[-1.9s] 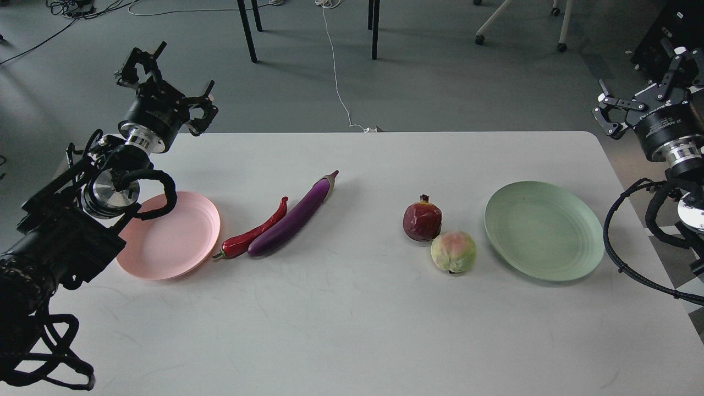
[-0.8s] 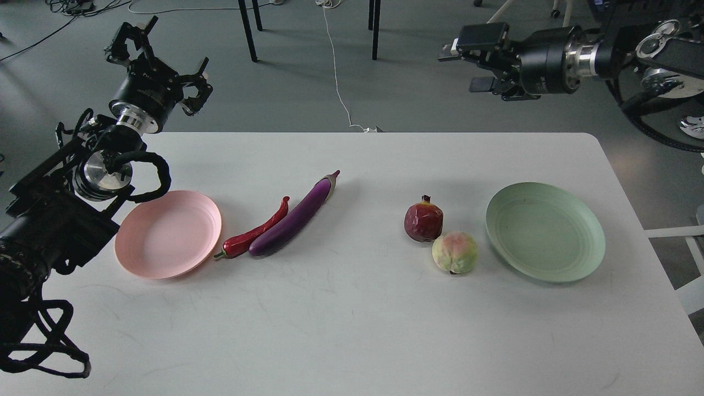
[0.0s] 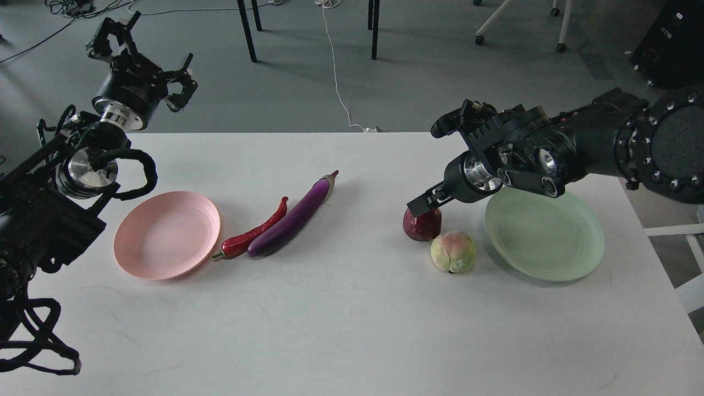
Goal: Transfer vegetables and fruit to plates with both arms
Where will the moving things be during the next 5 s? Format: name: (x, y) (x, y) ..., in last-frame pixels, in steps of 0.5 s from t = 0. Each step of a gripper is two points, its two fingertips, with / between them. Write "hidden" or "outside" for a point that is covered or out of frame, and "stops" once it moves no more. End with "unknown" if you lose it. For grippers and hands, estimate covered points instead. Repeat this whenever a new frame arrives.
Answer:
dark red pomegranate: (422, 220) (424, 218) (469, 210) (514, 202) (541, 195) (544, 195) hidden (544, 195) stops
pale green-pink peach: (453, 252) (453, 252) (453, 252) (453, 252) (453, 252) (453, 252) (454, 257) (462, 219) (526, 223) (535, 229) (532, 229)
robot's left gripper: (140, 16)/(189, 53) (132, 22)/(181, 59) (126, 22)/(176, 59) (122, 19)/(172, 55) (119, 18)/(169, 55) (107, 14)/(158, 52) (96, 13)/(149, 51) (98, 16)/(150, 53) (99, 17)/(151, 54) (103, 18)/(154, 55) (141, 13)/(179, 59)
robot's right gripper: (414, 211)/(447, 194) (415, 221)/(440, 212) (443, 177)/(465, 169) (538, 201)/(570, 192) (530, 193)/(569, 180) (438, 221)/(469, 198) (431, 259)/(457, 241) (445, 226)/(464, 213) (520, 219)/(547, 208) (519, 229)/(556, 216) (481, 113)/(514, 124)

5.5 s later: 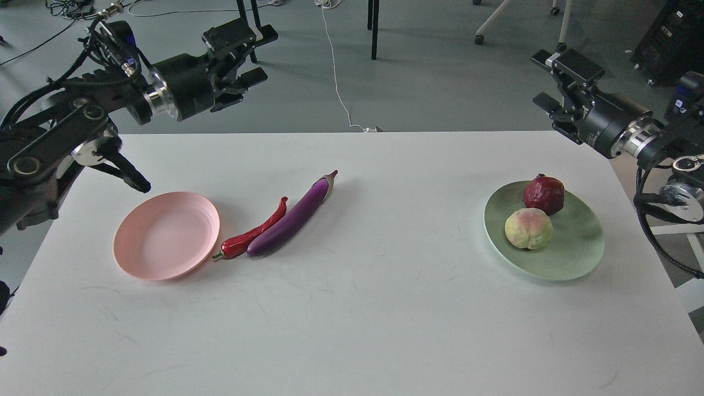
long purple eggplant: (295, 219) (295, 219) (295, 219) (300, 221) (290, 219) (241, 227) (192, 235) (164, 236) stops
red chili pepper: (254, 234) (254, 234) (254, 234) (254, 234) (254, 234) (254, 234) (254, 234) (254, 234) (254, 234) (256, 233) (194, 202)
robot's left gripper: (268, 31)/(263, 73) (333, 181)/(303, 173) (317, 236)/(291, 212) (304, 231)/(292, 221) (299, 213)/(293, 208) (182, 227)/(174, 222) (176, 248)/(148, 233) (206, 189)/(178, 176) (274, 233)/(255, 215) (260, 246)/(257, 243) (215, 211)/(211, 208)
robot's right gripper: (531, 56)/(532, 94) (639, 58)/(591, 101) (646, 77)/(596, 117) (647, 80)/(598, 119) (649, 74)/(599, 114) (648, 74)/(599, 114) (648, 67)/(599, 108) (646, 67)/(597, 108) (659, 61)/(608, 103) stops

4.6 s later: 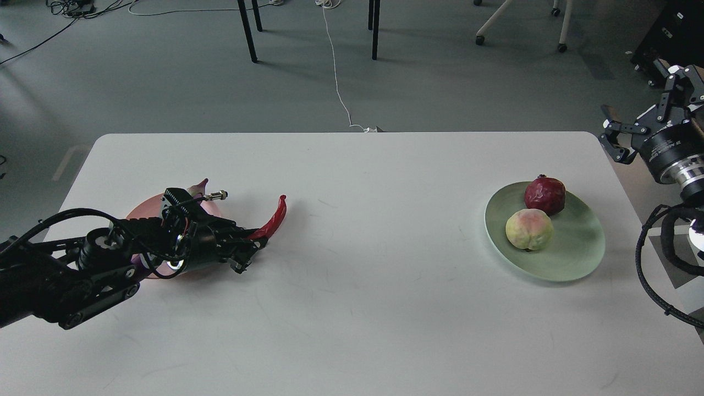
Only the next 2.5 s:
red chili pepper: (256, 233) (176, 194) (131, 224) (146, 225) stops
robot's left gripper: (261, 246)/(258, 243) (189, 208)/(185, 205) (141, 236)/(122, 225) (165, 167)/(130, 166) (158, 11)/(163, 53) (120, 1)/(171, 41)
robot's right gripper: (658, 62)/(607, 103) (656, 63)/(606, 104) (659, 61)/(609, 103) (660, 58)/(610, 100) outside/(651, 38) outside/(652, 4)

